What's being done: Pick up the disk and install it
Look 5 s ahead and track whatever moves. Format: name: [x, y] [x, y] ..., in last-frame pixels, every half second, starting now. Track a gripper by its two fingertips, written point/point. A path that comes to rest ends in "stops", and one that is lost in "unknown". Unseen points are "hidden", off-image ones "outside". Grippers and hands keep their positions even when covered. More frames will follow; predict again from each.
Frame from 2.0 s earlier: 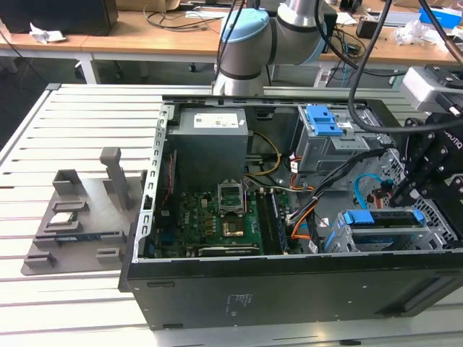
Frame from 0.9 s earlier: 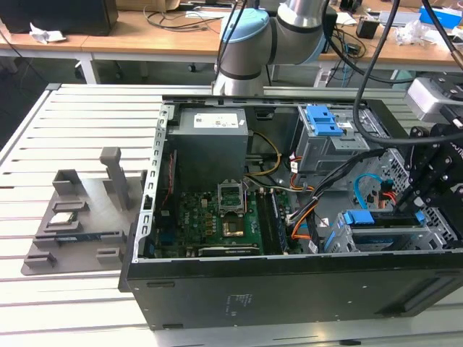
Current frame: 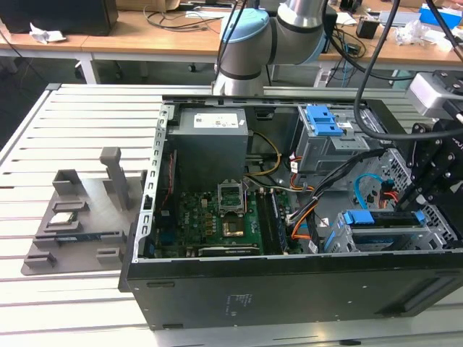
black robot gripper: [395, 207]/[399, 212] [394, 209]/[398, 213] [393, 210]/[397, 214] [393, 210]/[396, 215] [392, 211]/[396, 215] [392, 209]/[397, 217] [395, 201]/[401, 213] [402, 187]/[407, 198] [406, 181]/[411, 192] [408, 178]/[413, 189] [408, 178]/[413, 189]

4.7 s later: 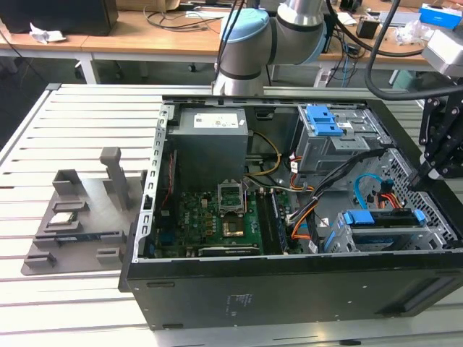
black robot gripper: [408, 178]/[413, 189] [408, 178]/[413, 189] [401, 176]/[407, 188] [389, 173]/[397, 187] [379, 175]/[388, 190] [374, 177]/[382, 191] [375, 178]/[382, 190] [376, 191]/[382, 202] [377, 200]/[383, 210] [378, 202]/[384, 212] [378, 203]/[384, 213]

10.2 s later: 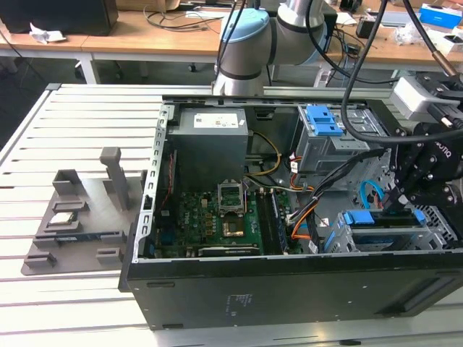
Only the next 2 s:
black robot gripper: [382, 203]/[388, 211] [386, 196]/[392, 205] [393, 187]/[399, 195] [396, 183]/[402, 191] [399, 181]/[404, 189]

